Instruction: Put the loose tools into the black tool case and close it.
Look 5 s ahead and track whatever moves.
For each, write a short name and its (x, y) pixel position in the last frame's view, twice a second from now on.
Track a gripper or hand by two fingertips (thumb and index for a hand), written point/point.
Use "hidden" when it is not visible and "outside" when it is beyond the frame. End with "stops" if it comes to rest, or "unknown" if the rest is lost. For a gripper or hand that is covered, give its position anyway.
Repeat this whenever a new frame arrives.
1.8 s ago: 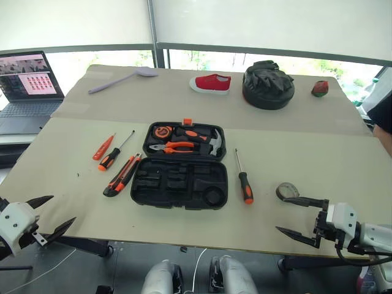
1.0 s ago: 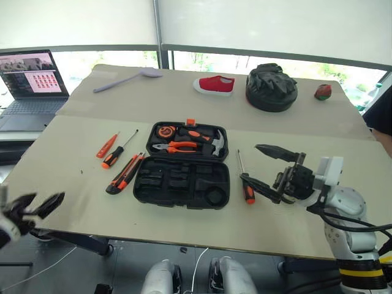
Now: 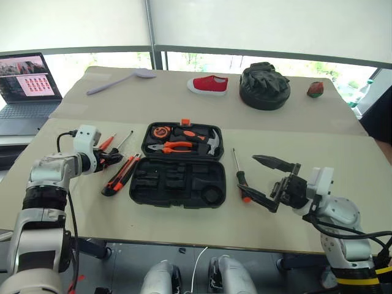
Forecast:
black and orange flathead screwdriver: (114, 153) (118, 146) (174, 166) (174, 165) (177, 166) stops
black and orange Phillips screwdriver: (244, 180) (244, 180) (244, 180) (244, 180) (244, 180) (244, 180) (244, 180) (244, 180) (244, 180) (249, 176) (226, 163)
black tool case: (181, 166) (181, 166) (181, 166) (181, 166) (185, 166) (189, 165) (189, 165) (186, 165) stops
left gripper: (117, 150)/(123, 156) (117, 146)/(121, 149) (167, 163)/(167, 170) (171, 162)/(171, 168) (176, 162)/(177, 167) (181, 161)/(182, 166) (166, 156)/(171, 167) (146, 163)/(153, 187) (156, 165)/(162, 194) (166, 160)/(172, 192) (148, 163)/(159, 190)
right gripper: (252, 156)/(237, 184) (256, 154)/(240, 183) (265, 157)/(252, 188) (260, 157)/(247, 189) (259, 159)/(245, 189) (257, 162)/(243, 190) (277, 176)/(258, 199) (304, 186)/(278, 199) (278, 186)/(254, 195) (259, 182)/(247, 190) (235, 164)/(232, 175)

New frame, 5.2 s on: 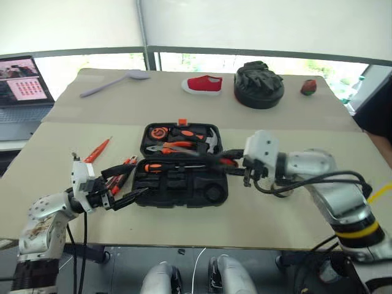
black and orange Phillips screwdriver: (208, 157) (193, 170) (192, 171) (193, 171) (191, 172) (191, 174) (194, 175) (197, 175) stops
orange voltage tester pen: (104, 148) (104, 148) (104, 148) (104, 148) (104, 148) (104, 148) (104, 148) (104, 148) (104, 148) (101, 148) (129, 130)
left gripper: (136, 165)/(149, 188) (131, 171)/(146, 195) (129, 171)/(144, 195) (129, 172)/(144, 196) (130, 172)/(145, 196) (128, 174)/(143, 197) (53, 192)/(80, 201) (26, 204)/(53, 200) (86, 147)/(108, 149) (104, 149)/(110, 152) (127, 127)/(132, 134)
right gripper: (217, 154)/(217, 168) (207, 165)/(206, 176) (207, 165)/(205, 176) (204, 166)/(203, 175) (193, 168)/(193, 173) (185, 167)/(185, 171) (216, 159)/(209, 180) (251, 165)/(238, 191) (231, 135)/(217, 165) (236, 142)/(220, 171) (243, 151)/(230, 182)
human hand on the left: outside outside outside outside outside outside outside (8, 99)/(11, 109) outside outside (40, 102)/(53, 100)

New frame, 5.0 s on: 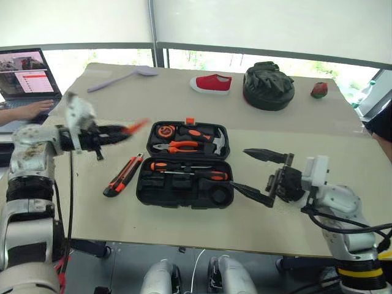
orange voltage tester pen: (129, 130) (167, 179) stops
left gripper: (127, 127)/(132, 134) (163, 175)/(160, 183) (164, 171)/(162, 182) (173, 165)/(171, 188) (168, 162)/(170, 167) (171, 173)/(172, 176) (172, 169)/(173, 172) (167, 173)/(167, 177) (121, 180)/(129, 183) (26, 217)/(60, 220) (75, 173)/(101, 180)
right gripper: (243, 151)/(230, 182) (241, 157)/(230, 189) (240, 158)/(228, 189) (236, 157)/(224, 188) (232, 159)/(220, 189) (232, 160)/(220, 189) (232, 160)/(219, 188) (232, 161)/(220, 190) (240, 165)/(228, 196) (247, 172)/(236, 201) (267, 178)/(253, 206)
human hand on the left: (40, 102)/(53, 100) (9, 136)/(18, 140) outside outside outside outside outside outside outside outside outside

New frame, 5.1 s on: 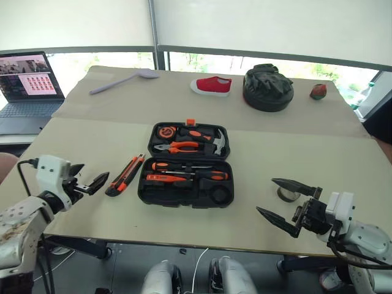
orange and black utility knife: (123, 176) (121, 167) (119, 157) (152, 170) (179, 192) (173, 192) (176, 194) (176, 197) (177, 197) stops
left gripper: (85, 164)/(110, 172) (101, 162)/(119, 172) (109, 154)/(122, 165) (145, 165)/(149, 180) (173, 187)/(171, 198) (169, 186)/(167, 198) (174, 177)/(174, 186) (178, 168)/(180, 173) (179, 187)/(180, 190) (179, 191)/(180, 195) (172, 184)/(173, 200)
right gripper: (271, 179)/(256, 207) (261, 173)/(246, 202) (251, 169)/(238, 199) (243, 166)/(232, 197) (240, 171)/(229, 201) (240, 171)/(228, 201) (240, 173)/(229, 202) (239, 175)/(230, 202) (241, 170)/(234, 200) (239, 179)/(230, 208) (265, 181)/(254, 208)

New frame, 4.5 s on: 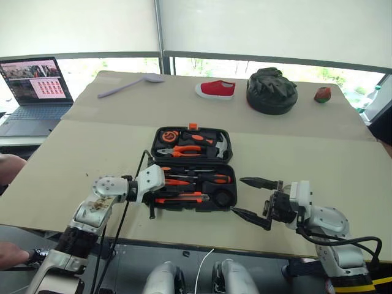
black and orange flathead screwdriver: (180, 170) (181, 171) (182, 171) (182, 171) (182, 171) (182, 171) (182, 171) (182, 171) (179, 172) (175, 173) (173, 178)
black and orange Phillips screwdriver: (203, 178) (204, 178) (205, 179) (205, 179) (205, 179) (205, 179) (205, 179) (205, 179) (201, 179) (196, 182) (194, 190)
orange voltage tester pen: (170, 183) (171, 183) (171, 184) (171, 184) (171, 184) (171, 184) (171, 184) (171, 184) (168, 184) (163, 185) (159, 190)
orange and black utility knife: (178, 198) (179, 198) (180, 199) (180, 199) (180, 199) (180, 199) (180, 199) (180, 199) (176, 199) (170, 201) (164, 207)
roll of black tape: (287, 192) (290, 194) (293, 195) (286, 195) (258, 191) (231, 188) (229, 196) (227, 198) (222, 200) (216, 203) (211, 214)
black tool case: (190, 170) (191, 170) (191, 170) (192, 170) (192, 170) (192, 170) (192, 170) (192, 170) (188, 171) (183, 173) (181, 179)
left gripper: (179, 191)/(180, 195) (172, 184)/(173, 200) (164, 177)/(166, 204) (166, 177)/(169, 209) (167, 183)/(169, 215) (168, 188)/(168, 221) (166, 186)/(167, 217) (148, 173)/(157, 202) (138, 158)/(146, 172) (139, 156)/(142, 158) (122, 157)/(125, 159)
right gripper: (239, 179)/(230, 208) (265, 181)/(254, 208) (291, 183)/(277, 208) (289, 190)/(277, 212) (258, 190)/(249, 205) (228, 190)/(221, 198) (228, 195)/(222, 205) (222, 188)/(224, 210) (226, 170)/(226, 182) (227, 168)/(227, 171) (236, 173)/(235, 176)

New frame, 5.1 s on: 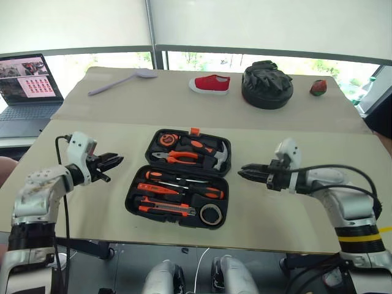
black and orange flathead screwdriver: (173, 178) (173, 178) (173, 178) (171, 169) (168, 165) hidden hidden hidden hidden hidden hidden
black and orange Phillips screwdriver: (194, 190) (194, 190) (194, 190) (192, 178) (189, 174) hidden hidden hidden hidden hidden hidden
orange voltage tester pen: (159, 190) (159, 190) (159, 190) (158, 180) (156, 177) hidden hidden hidden hidden hidden hidden
orange and black utility knife: (164, 207) (164, 207) (164, 207) (164, 196) (162, 193) hidden hidden hidden hidden hidden hidden
roll of black tape: (211, 214) (211, 214) (211, 214) (210, 200) (207, 194) hidden hidden hidden hidden hidden hidden
black tool case: (181, 179) (181, 179) (181, 179) (179, 163) (174, 161) (176, 169) (179, 178) (182, 176) (186, 170) stops
left gripper: (118, 154)/(124, 157) (135, 152)/(138, 156) (152, 151)/(152, 154) (142, 139)/(144, 143) (130, 142)/(133, 146) (129, 142)/(132, 146) (131, 141)/(133, 144) (139, 154)/(142, 157) (143, 167)/(145, 170) (170, 166)/(172, 169) (194, 159)/(197, 162)
right gripper: (241, 167)/(238, 173) (233, 164)/(231, 168) (225, 160)/(224, 164) (224, 147)/(224, 151) (227, 151)/(225, 158) (227, 178)/(225, 184) (227, 209)/(226, 213) (221, 209)/(219, 211) (223, 187)/(222, 189) (224, 179)/(223, 181) (221, 182)/(220, 185)

